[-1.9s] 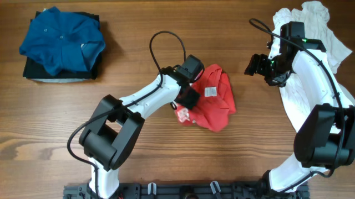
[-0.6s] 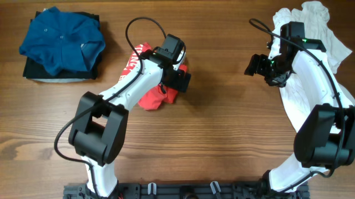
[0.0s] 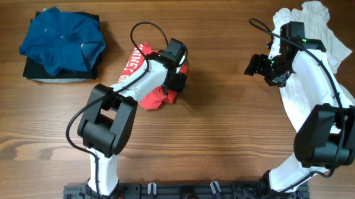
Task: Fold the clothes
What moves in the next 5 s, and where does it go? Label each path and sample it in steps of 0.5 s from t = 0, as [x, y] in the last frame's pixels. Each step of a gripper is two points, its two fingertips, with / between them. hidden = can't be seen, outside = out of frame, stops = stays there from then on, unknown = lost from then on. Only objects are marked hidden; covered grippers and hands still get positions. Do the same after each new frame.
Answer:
red shirt with white lettering: [154, 77] [153, 76] [142, 48] [85, 2] [25, 6] [41, 26] [59, 38] stops
robot's left gripper: [166, 82]/[181, 87] [170, 81]/[170, 81] [152, 40]/[152, 40] outside outside [58, 24]/[61, 24] [76, 31]/[104, 30] [73, 32]/[104, 28] [74, 45]/[105, 41] [67, 44]/[101, 41] [64, 44]/[98, 41]
robot's right gripper: [246, 73]/[266, 81] [246, 72]/[266, 80] [246, 73]/[266, 80] [246, 72]/[266, 80] [246, 76]/[266, 84] [246, 76]/[266, 84] [245, 74]/[265, 82] [245, 70]/[265, 76] [254, 45]/[278, 48] [266, 43]/[298, 44] [266, 44]/[298, 44]

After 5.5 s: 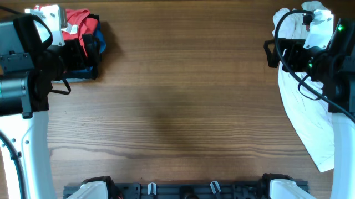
robot's left gripper: [64, 44]/[98, 41] [63, 44]/[98, 41] [63, 69]/[101, 71] [83, 93]/[117, 98] [87, 98]/[120, 103] [95, 103]/[125, 107] stops
robot's right gripper: [266, 44]/[298, 44] [266, 44]/[298, 44] [266, 44]/[298, 45] [266, 44]/[298, 45] [266, 44]/[298, 45] [266, 44]/[298, 45] [266, 44]/[298, 45] [266, 44]/[298, 45] [264, 44]/[295, 45] [243, 53]/[279, 45] [248, 61]/[286, 44]

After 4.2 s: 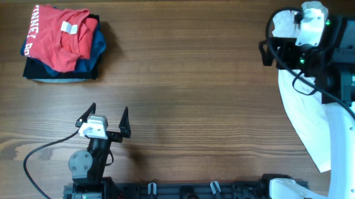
robot's right gripper: [260, 45]/[291, 45] [246, 59]/[283, 51] [238, 54]/[275, 29] [228, 84]/[260, 62] [231, 106]/[262, 89] [231, 113]/[260, 99] stops

